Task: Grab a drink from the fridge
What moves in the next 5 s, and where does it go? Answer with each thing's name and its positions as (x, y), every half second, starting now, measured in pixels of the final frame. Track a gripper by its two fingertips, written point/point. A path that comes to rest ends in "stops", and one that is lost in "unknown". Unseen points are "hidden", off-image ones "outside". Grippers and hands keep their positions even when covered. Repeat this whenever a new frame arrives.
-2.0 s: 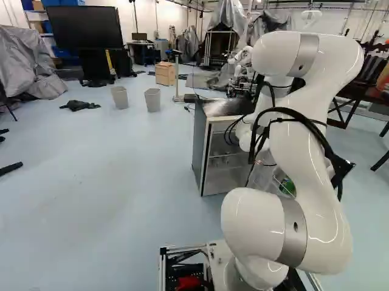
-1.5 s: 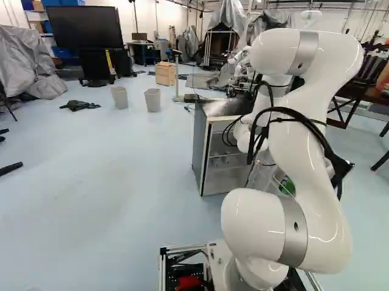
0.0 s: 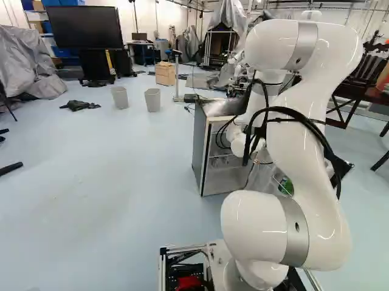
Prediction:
robot's right gripper: (277, 132)/(286, 136) (270, 131)/(280, 133) (263, 130)/(272, 132) (251, 129)/(260, 131) (237, 130)/(246, 131) (225, 133)/(234, 132) (225, 128)/(234, 127) (226, 121)/(235, 120) (227, 113)/(236, 112) (227, 105)/(236, 104) (226, 101)/(235, 100)

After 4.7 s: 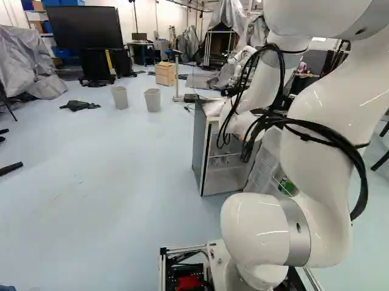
robot's right gripper: (227, 103)/(236, 102) (225, 101)/(234, 100) (223, 101)/(231, 100) (223, 102)/(231, 101) (223, 101)/(231, 102) (223, 100)/(231, 101) (223, 98)/(231, 99) (222, 101)/(230, 102) (222, 101)/(230, 102) (217, 101)/(237, 103) (220, 104)/(242, 106)

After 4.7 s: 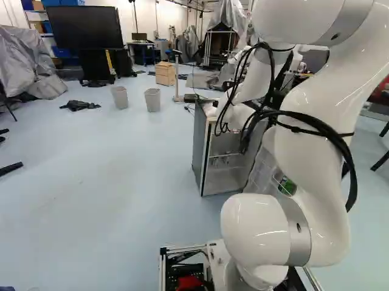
robot's right gripper: (217, 102)/(239, 104) (223, 103)/(246, 106) (235, 102)/(259, 106) (247, 108)/(271, 116) (255, 112)/(279, 122) (264, 108)/(288, 119) (271, 113)/(294, 126) (278, 116)/(301, 130) (286, 117)/(308, 132) (293, 120)/(315, 135) (299, 123)/(321, 139)

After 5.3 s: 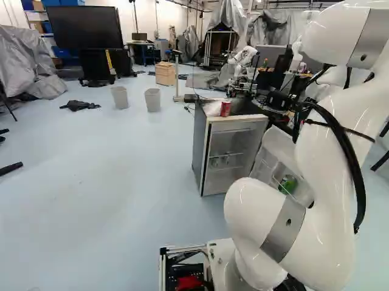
black mini fridge door: (292, 175) (292, 175) (292, 175) (292, 175) (292, 175) (292, 175) (287, 175) (277, 177) (265, 177) (253, 176) (247, 174)
robot's right gripper: (301, 124)/(323, 140) (303, 129)/(324, 146) (302, 133)/(323, 150) (301, 135)/(322, 152) (300, 136)/(321, 153) (297, 137)/(318, 154) (293, 137)/(314, 155) (289, 138)/(310, 155) (285, 138)/(306, 155) (280, 138)/(301, 155) (274, 139)/(295, 155)

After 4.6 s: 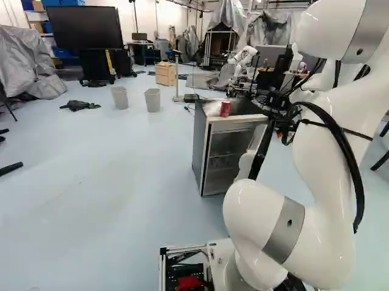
black mini fridge door: (251, 176) (246, 174) (242, 172) (240, 171) (238, 169) (237, 167) (237, 167) (236, 166) stops
robot's right gripper: (278, 138)/(300, 155) (273, 139)/(294, 155) (267, 139)/(289, 156) (261, 140)/(283, 156) (254, 140)/(276, 156) (248, 141)/(270, 156) (241, 141)/(263, 156) (233, 142)/(256, 156) (227, 142)/(250, 155) stops

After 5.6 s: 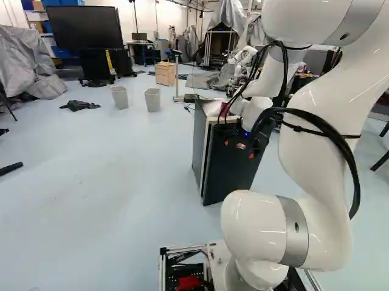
robot's right gripper: (227, 145)/(249, 157) (228, 140)/(250, 151) (227, 137)/(248, 147) (224, 135)/(246, 145) (222, 134)/(243, 143) (218, 134)/(239, 143) (214, 133)/(236, 141) (214, 134)/(236, 142) (217, 136)/(240, 145) (218, 128)/(241, 137) (216, 115)/(240, 121)

